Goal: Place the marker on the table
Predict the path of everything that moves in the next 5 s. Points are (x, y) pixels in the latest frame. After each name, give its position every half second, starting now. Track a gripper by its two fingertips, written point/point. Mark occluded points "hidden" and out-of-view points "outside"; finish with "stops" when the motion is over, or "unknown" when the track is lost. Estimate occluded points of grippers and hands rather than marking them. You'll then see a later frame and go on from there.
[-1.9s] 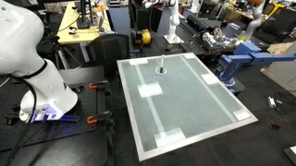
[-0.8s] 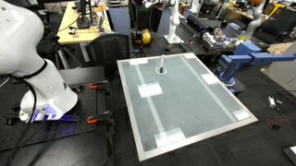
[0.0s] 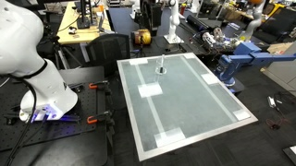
gripper: (154, 35)/(147, 26) (173, 31)/(160, 23) (175, 31)/(158, 23) (174, 33)/(157, 28) (174, 42)/(158, 38) (174, 44)/(159, 41) (173, 44)/(158, 41) (170, 47)/(155, 47) (167, 51)/(156, 53) (169, 51)/(158, 53) (169, 53)/(159, 54)

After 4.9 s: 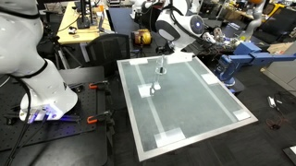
marker with black cap: (162, 64) (162, 64) (164, 64) (165, 63) (165, 62) (164, 56) (163, 48) (164, 50) (165, 61) (163, 75) (160, 81)
gripper: (169, 52)/(159, 54) (169, 54)/(159, 55) (167, 55)/(160, 56) (165, 55)/(162, 55) (165, 53)/(162, 54) (164, 48)/(162, 48) (163, 39)/(160, 39) (165, 37)/(162, 37) (171, 50)/(168, 49) (172, 68)/(170, 66) (166, 86)/(164, 83)

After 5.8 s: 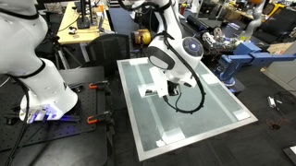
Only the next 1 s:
gripper: (168, 93)/(165, 86) (172, 93)/(166, 80) (177, 81)/(170, 68)

